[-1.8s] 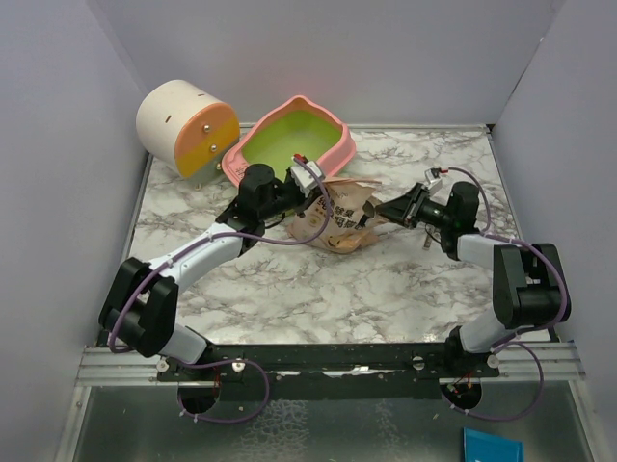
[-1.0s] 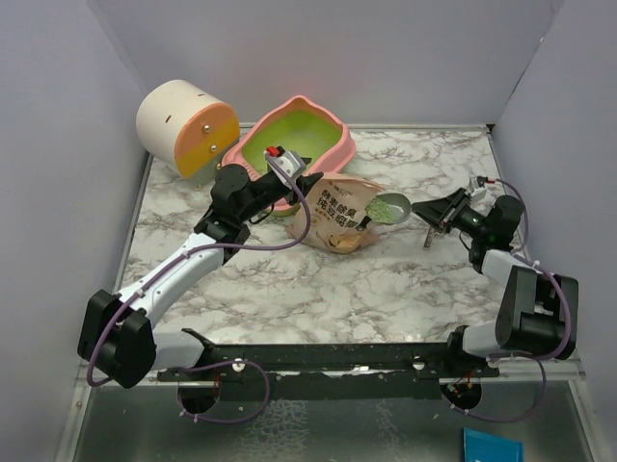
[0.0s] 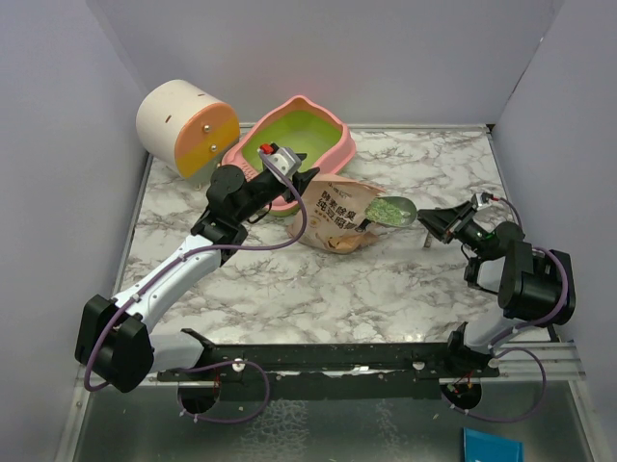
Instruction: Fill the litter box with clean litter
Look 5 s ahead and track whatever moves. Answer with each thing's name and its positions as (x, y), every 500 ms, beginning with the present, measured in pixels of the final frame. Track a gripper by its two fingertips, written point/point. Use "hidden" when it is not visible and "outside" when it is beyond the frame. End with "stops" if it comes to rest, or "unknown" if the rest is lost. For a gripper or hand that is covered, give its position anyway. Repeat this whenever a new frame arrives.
metal scoop: (399, 212) (402, 212) (410, 208) (419, 182) (414, 152) (368, 123) (314, 105) (294, 116) (304, 103) (312, 98) (325, 95)
robot's left gripper: (309, 155)/(320, 168) (309, 156)/(320, 167) (308, 155)/(319, 166) (306, 154)/(317, 165) (302, 152)/(312, 162) (289, 145)/(299, 154) (269, 137)/(280, 144) (269, 138)/(280, 145) (270, 138)/(280, 145) stops
robot's right gripper: (419, 212)/(418, 215) (423, 214)/(421, 217) (435, 212)/(433, 216) (448, 185)/(446, 189) (439, 152)/(438, 156) (390, 123)/(390, 127) (334, 101)/(336, 105) (309, 107)/(313, 108) (316, 96)/(322, 95) (317, 94)/(323, 91) (322, 101)/(329, 97)

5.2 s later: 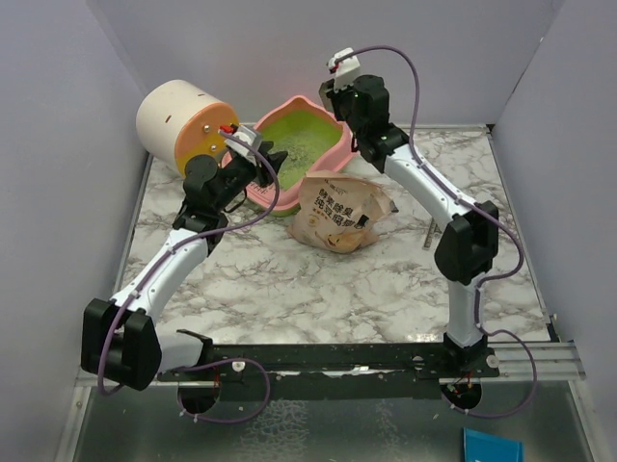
metal scoop: (329, 94) (394, 122) (402, 153) (389, 184) hidden hidden hidden hidden hidden hidden hidden
tan printed litter bag: (339, 212) (339, 212) (338, 212) (337, 213) (336, 214) (334, 215) (333, 216) (332, 218) (330, 220) stops
robot's left gripper: (275, 143)/(287, 151) (294, 156)/(307, 172) (309, 169)/(317, 186) (321, 172)/(322, 175) (320, 181)/(320, 181) (318, 183)/(318, 183) (319, 182)/(319, 182) (324, 183)/(324, 184) (330, 187)/(330, 187) (337, 193)/(337, 193) (338, 194)/(338, 194)
robot's right gripper: (331, 93)/(338, 89) (406, 111)/(415, 110) (419, 159)/(428, 159) (399, 183)/(407, 182) (384, 195)/(391, 193) (370, 201)/(376, 200) (358, 208)/(364, 207) (350, 212)/(356, 211) (349, 215)/(354, 215) (354, 223)/(356, 224) (361, 225)/(363, 227)

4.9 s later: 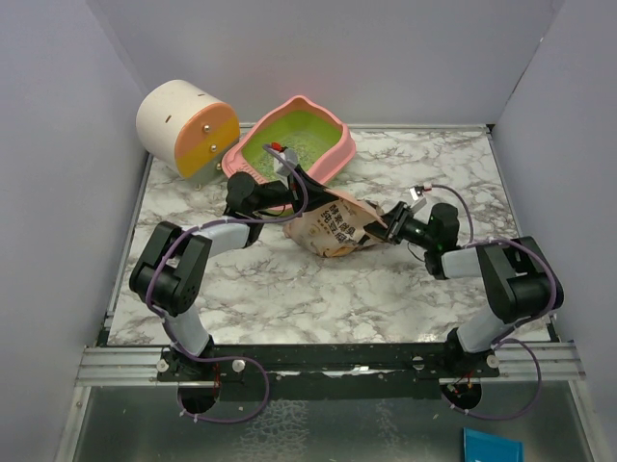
metal scoop: hidden (362, 227) (379, 230) (389, 228) (402, 226) (416, 221) (431, 192) (425, 156) (381, 135) (326, 120) (296, 108)
robot's left gripper: (338, 194)/(338, 194) (338, 195)/(338, 195) (337, 194)/(337, 195) (337, 193)/(337, 194) (336, 190)/(337, 194) (329, 175)/(335, 190) (298, 150)/(312, 164) (287, 148)/(303, 160) (276, 144)/(294, 155) (271, 142)/(289, 152) (268, 141)/(287, 151)
robot's right gripper: (360, 225)/(362, 227) (374, 227)/(374, 229) (397, 230)/(396, 234) (410, 229)/(408, 234) (423, 230)/(421, 234) (439, 229)/(436, 233) (460, 196)/(458, 198) (453, 167)/(451, 171) (402, 123)/(402, 126) (333, 101)/(334, 104) (308, 111)/(311, 112)

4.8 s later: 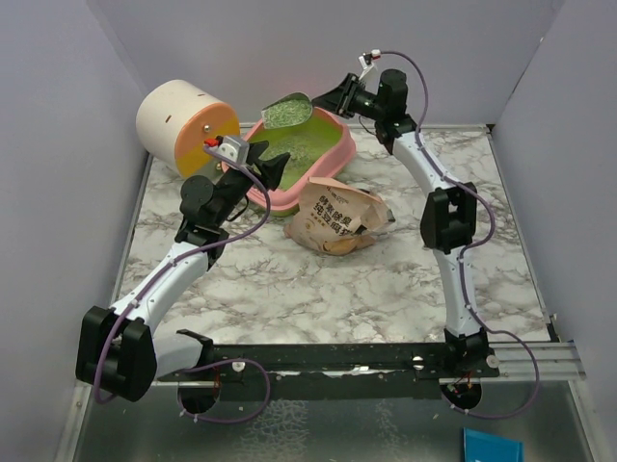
metal scoop: (293, 111) (302, 103) (315, 95) (327, 98) (380, 104) (403, 148) (400, 196) (387, 207) (379, 208) (374, 208) hidden
robot's left gripper: (269, 141)/(288, 152) (267, 141)/(286, 151) (267, 141)/(285, 151) (266, 141)/(285, 151) (278, 140)/(298, 158) (304, 171)/(309, 193) (321, 183)/(322, 190) (323, 186)/(323, 186) (322, 187)/(322, 187) (322, 183)/(322, 184) (325, 183)/(325, 183)
robot's right gripper: (313, 102)/(316, 103) (309, 107)/(314, 107) (329, 80)/(335, 78) (329, 94)/(335, 90) (375, 82)/(383, 80) (418, 152)/(426, 152) (410, 190)/(418, 189) (394, 195)/(401, 194) (380, 199)/(386, 198) (371, 200)/(377, 199) (363, 208)/(369, 207)

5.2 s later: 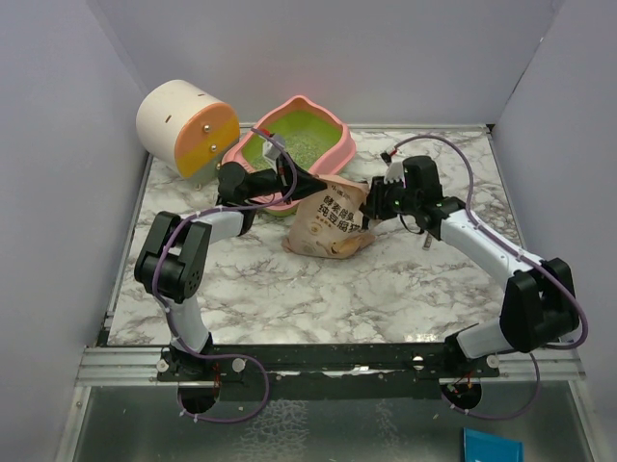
metal scoop: hidden hidden hidden hidden (375, 223) (383, 223) (394, 220) (405, 205) (413, 173) (394, 138) (341, 113)
robot's left gripper: (327, 184)/(327, 184) (330, 185)/(330, 185) (331, 187)/(331, 187) (330, 186)/(330, 187) (329, 187)/(329, 187) (327, 186)/(328, 187) (326, 180)/(328, 187) (318, 168)/(323, 180) (303, 154)/(311, 166) (292, 148)/(303, 160) (287, 146)/(299, 158)
robot's right gripper: (359, 211)/(364, 209) (348, 217)/(353, 216) (352, 222)/(355, 223) (361, 224)/(362, 226) (385, 222)/(384, 225) (400, 225)/(399, 229) (415, 222)/(413, 226) (429, 211)/(426, 215) (446, 172)/(445, 175) (418, 138)/(417, 141) (353, 101)/(354, 104)

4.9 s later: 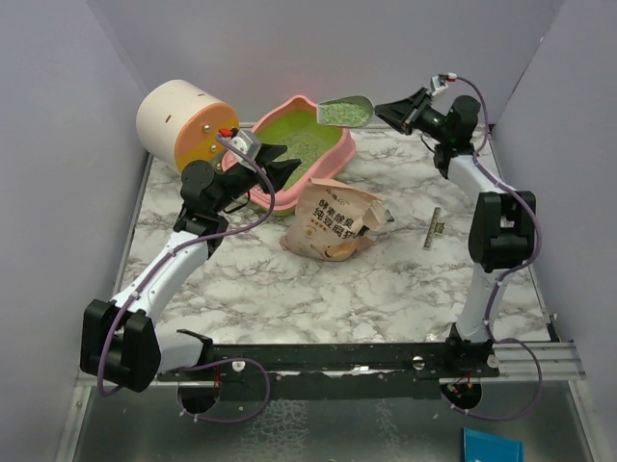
metal scoop: (351, 112) (312, 116) (300, 115) (317, 104) (366, 102) (385, 157) (391, 203) (380, 211) (372, 212) hidden hidden
robot's left gripper: (289, 147)/(300, 159) (286, 145)/(298, 157) (286, 146)/(298, 157) (286, 146)/(298, 158) (300, 154)/(311, 169) (322, 179)/(327, 193) (329, 187)/(332, 200) (333, 194)/(333, 194) (331, 187)/(332, 187) (344, 178)/(344, 178) (340, 182)/(340, 183)
robot's right gripper: (374, 109)/(374, 112) (316, 100)/(319, 102) (309, 113)/(314, 112) (314, 98)/(321, 95) (372, 99)/(380, 97) (418, 147)/(427, 146) (400, 195)/(408, 193) (385, 200)/(392, 199) (366, 204)/(373, 203) (365, 208)/(371, 207) (352, 213)/(357, 212)

